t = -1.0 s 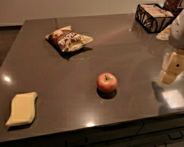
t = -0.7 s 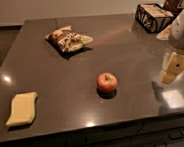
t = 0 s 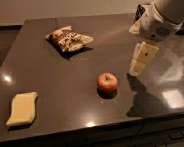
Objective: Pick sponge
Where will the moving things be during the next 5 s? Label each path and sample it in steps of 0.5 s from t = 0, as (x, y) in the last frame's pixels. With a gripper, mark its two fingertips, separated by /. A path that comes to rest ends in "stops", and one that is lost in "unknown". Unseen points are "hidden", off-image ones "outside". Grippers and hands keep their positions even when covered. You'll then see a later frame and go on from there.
yellow sponge: (23, 109) (23, 109) (23, 109) (23, 109) (23, 109) (23, 109) (23, 109) (21, 107) (22, 101) (25, 85) (25, 71)
robot gripper: (133, 74)/(130, 31) (106, 71)/(104, 30) (84, 78)/(82, 37) (61, 86)/(60, 44) (50, 95)/(45, 57) (45, 106)/(34, 71) (40, 116)/(23, 86) (35, 111)/(29, 100) (35, 103)/(29, 94) (38, 88)/(32, 80) (40, 75)/(34, 67)

